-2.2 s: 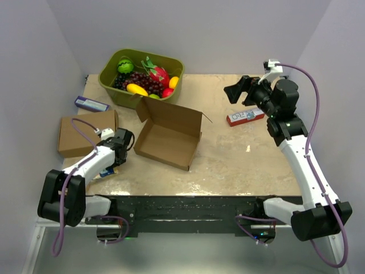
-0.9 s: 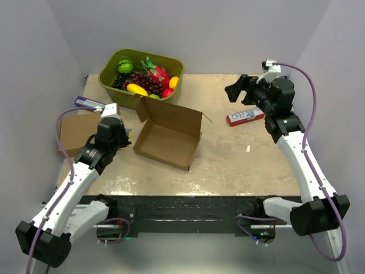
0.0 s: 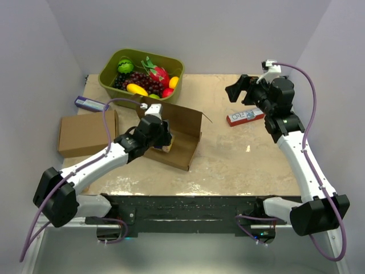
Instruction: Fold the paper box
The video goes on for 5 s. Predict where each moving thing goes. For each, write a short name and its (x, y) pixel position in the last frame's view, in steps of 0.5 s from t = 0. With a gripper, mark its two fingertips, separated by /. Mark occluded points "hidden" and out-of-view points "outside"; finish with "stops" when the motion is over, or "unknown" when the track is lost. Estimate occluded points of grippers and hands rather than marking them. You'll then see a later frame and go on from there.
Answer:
orange sponge: (76, 183) (76, 183) (76, 183) (77, 182) (83, 178) (94, 172) (106, 168) (122, 165) stops
robot's left gripper: (159, 136)/(170, 137) (127, 144)/(144, 141) (76, 164)/(90, 149) (64, 185)/(72, 166) (71, 178)/(72, 175) (82, 165)/(82, 165) (110, 159)/(110, 159) (119, 161)/(119, 161) (115, 161)/(123, 152) (99, 140)/(114, 130) (69, 115)/(90, 105)
robot's right gripper: (227, 88)/(246, 88) (228, 88)/(247, 87) (229, 87)/(248, 86) (230, 89)/(249, 87) (231, 90)/(251, 87) (231, 90)/(251, 87) (230, 89)/(250, 87) (228, 91)/(246, 89) (225, 93)/(242, 90) (189, 117)/(206, 103) (119, 179)/(129, 159)

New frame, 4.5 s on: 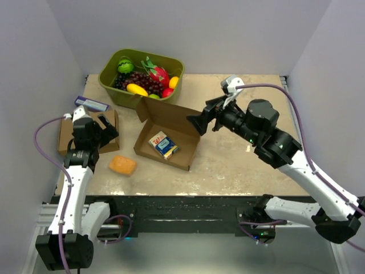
orange sponge: (123, 165) (123, 165) hidden (123, 165) (121, 172) (119, 176) (119, 176) (119, 176) (129, 154) (140, 130) hidden
robot's left gripper: (98, 138)/(114, 128) (68, 115)/(88, 105) (74, 122)/(93, 113) (76, 119)/(95, 111) (78, 119)/(97, 111) (78, 118)/(98, 110) (80, 117)/(99, 110) (81, 117)/(100, 110) (83, 117)/(102, 110) (93, 115)/(112, 111) (96, 114)/(114, 110)
robot's right gripper: (186, 117)/(204, 102) (119, 182)/(129, 162) (113, 178)/(122, 159) (115, 165)/(123, 148) (113, 174)/(121, 156) (117, 178)/(127, 162) (116, 180)/(124, 162) (122, 185)/(129, 166) (132, 178)/(138, 165) (168, 137)/(179, 128) (173, 146)/(184, 138)

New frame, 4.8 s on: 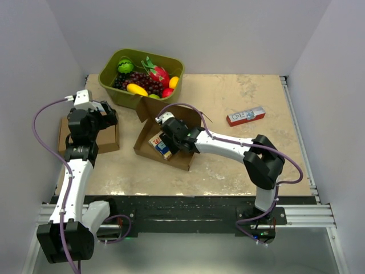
brown cardboard box with hinged lid: (169, 134) (169, 134) (169, 134) (169, 134) (169, 134) (170, 136) (173, 142) (174, 142) stops
blue and white sponge pack: (163, 145) (163, 145) (163, 145) (163, 145) (163, 145) (164, 145) (169, 149) (170, 151) (172, 154) stops
robot's left gripper: (95, 114)/(114, 110) (97, 114)/(116, 111) (107, 109)/(125, 109) (114, 83)/(132, 85) (131, 79)/(147, 82) (135, 96)/(149, 97) (139, 108)/(151, 108) (123, 107)/(140, 107) (118, 124)/(135, 125) (119, 131)/(136, 133) (127, 137)/(140, 138)
robot's right gripper: (174, 145)/(185, 137) (169, 147)/(181, 139) (162, 147)/(179, 135) (165, 133)/(183, 119) (175, 112)/(191, 104) (178, 115)/(191, 109) (180, 126)/(197, 119) (205, 128)/(225, 122) (206, 134)/(226, 130) (204, 130)/(220, 125) (202, 124)/(215, 118)

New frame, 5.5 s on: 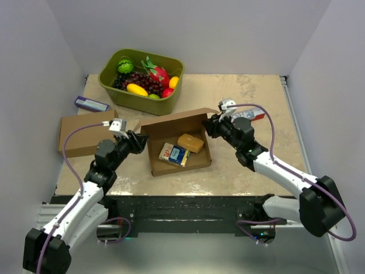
brown cardboard box with hinged lid: (177, 142) (178, 138) (177, 135) (177, 137) (176, 139) (176, 141) (175, 142) (175, 143) (175, 147) stops
blue and white sponge pack: (174, 155) (175, 151) (173, 147) (172, 146) (171, 146) (170, 146) (170, 146) (170, 146) hidden hidden hidden
robot's left gripper: (143, 135)/(148, 135) (148, 129)/(152, 129) (151, 121)/(154, 120) (153, 141)/(153, 141) (153, 143)/(153, 143) (149, 143)/(154, 144) (143, 150)/(153, 150) (159, 121)/(169, 124) (160, 155)/(168, 155) (154, 134)/(167, 136) (141, 135)/(156, 135)
robot's right gripper: (202, 121)/(206, 120) (204, 119)/(206, 119) (203, 121)/(205, 120) (203, 132)/(206, 130) (204, 143)/(219, 137) (192, 105)/(205, 101) (180, 120)/(190, 117) (183, 128)/(193, 125) (191, 149)/(201, 146) (192, 143)/(208, 140) (201, 138)/(212, 138)

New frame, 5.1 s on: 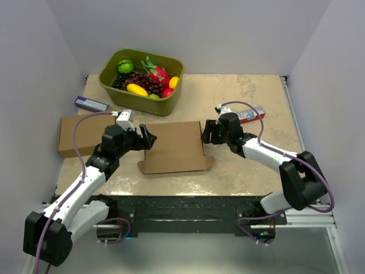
brown cardboard box with hinged lid: (175, 147) (175, 147) (176, 149) (175, 151) (181, 157) (187, 160) (188, 158) (185, 149) (185, 145) (185, 146) (184, 148)
robot's left gripper: (141, 136)/(155, 137) (140, 138)/(155, 139) (140, 138)/(155, 139) (140, 138)/(155, 139) (141, 127)/(156, 134) (169, 144)/(178, 161) (162, 134)/(176, 152) (157, 127)/(171, 148) (155, 145)/(161, 168) (163, 149)/(164, 170) (166, 148)/(165, 167)
robot's right gripper: (201, 137)/(212, 136) (202, 136)/(210, 135) (201, 135)/(208, 134) (198, 137)/(199, 136) (202, 135)/(203, 134) (207, 146)/(208, 146) (207, 142)/(207, 142) (203, 137)/(204, 137) stops

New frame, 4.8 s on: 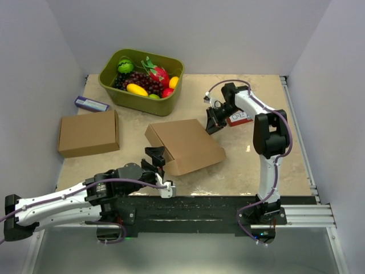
robot's left gripper: (165, 148)/(165, 167) (169, 152)/(166, 169) (168, 155)/(166, 168) (169, 155)/(170, 169) (164, 146)/(169, 161) (161, 143)/(167, 157) (162, 144)/(167, 157) stops
robot's right gripper: (206, 135)/(206, 135) (203, 138)/(204, 138) (203, 138)/(203, 138) (203, 129)/(213, 127) (210, 99)/(224, 96) (217, 115)/(228, 108) (217, 120)/(226, 111) (217, 121)/(225, 113) (218, 120)/(219, 120) (217, 118)/(217, 118) (216, 118)/(216, 118)

